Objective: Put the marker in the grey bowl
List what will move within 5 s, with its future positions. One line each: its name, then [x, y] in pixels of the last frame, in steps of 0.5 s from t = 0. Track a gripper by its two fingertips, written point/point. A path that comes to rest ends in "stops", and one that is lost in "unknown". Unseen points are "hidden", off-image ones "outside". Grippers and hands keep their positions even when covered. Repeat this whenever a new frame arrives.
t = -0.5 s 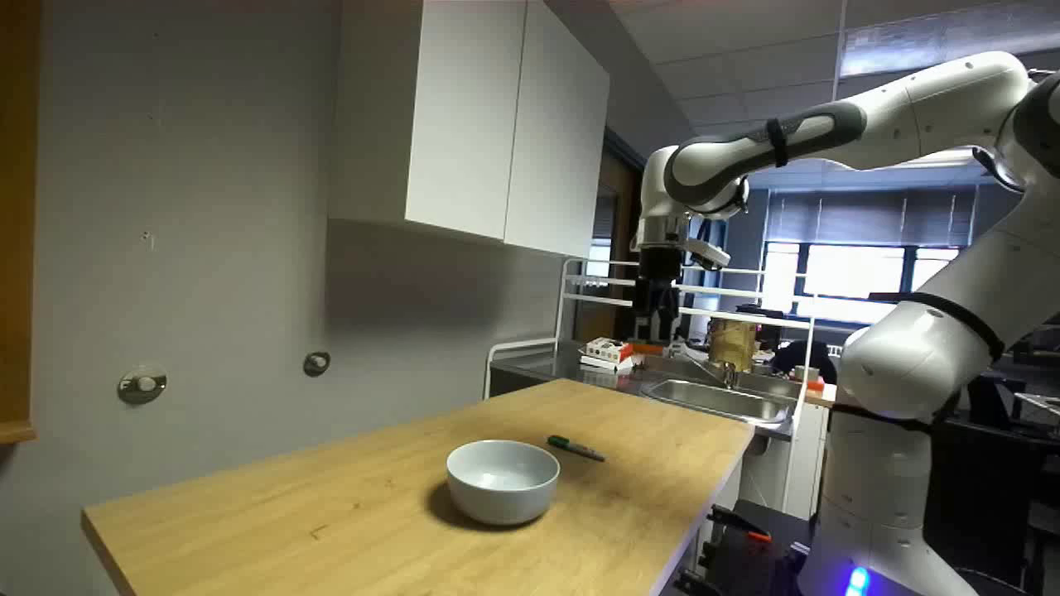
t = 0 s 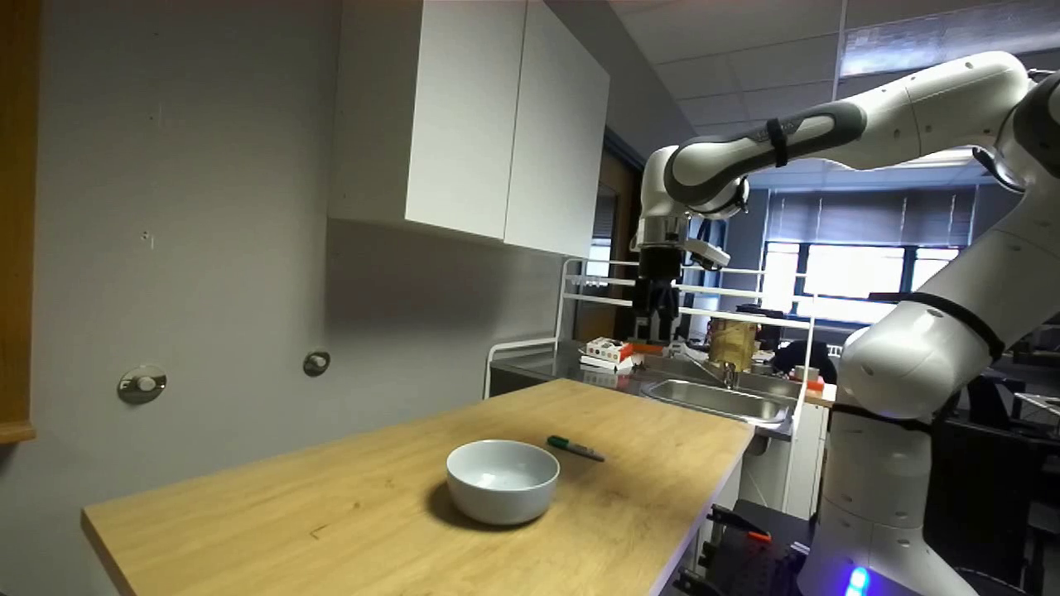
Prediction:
gripper: [664, 339]/[644, 339] [658, 342]/[638, 341] [631, 360]/[607, 361] [622, 391]/[595, 394] [611, 410]/[584, 419] [606, 429]/[581, 442] [600, 432]/[576, 445] [589, 436]/[564, 444] [597, 448]/[573, 455] [590, 452]/[581, 455] [581, 448]/[578, 449]

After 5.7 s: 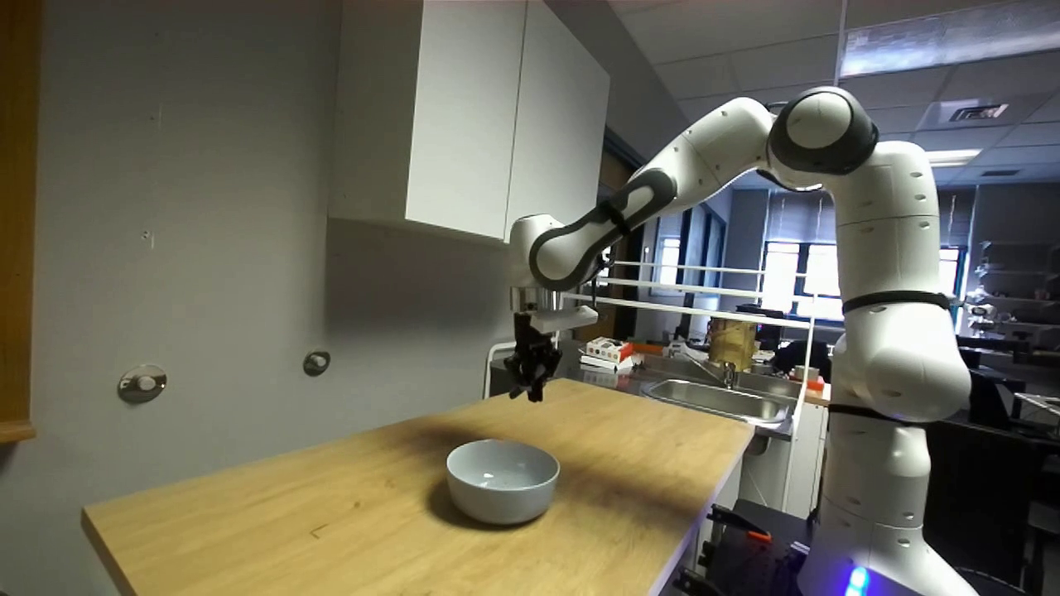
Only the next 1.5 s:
green marker: [528, 386] [524, 387] [527, 406] [547, 434]
gripper: [538, 398]/[534, 400] [534, 398]/[530, 400] [538, 416]/[533, 419] [574, 439]/[563, 447]

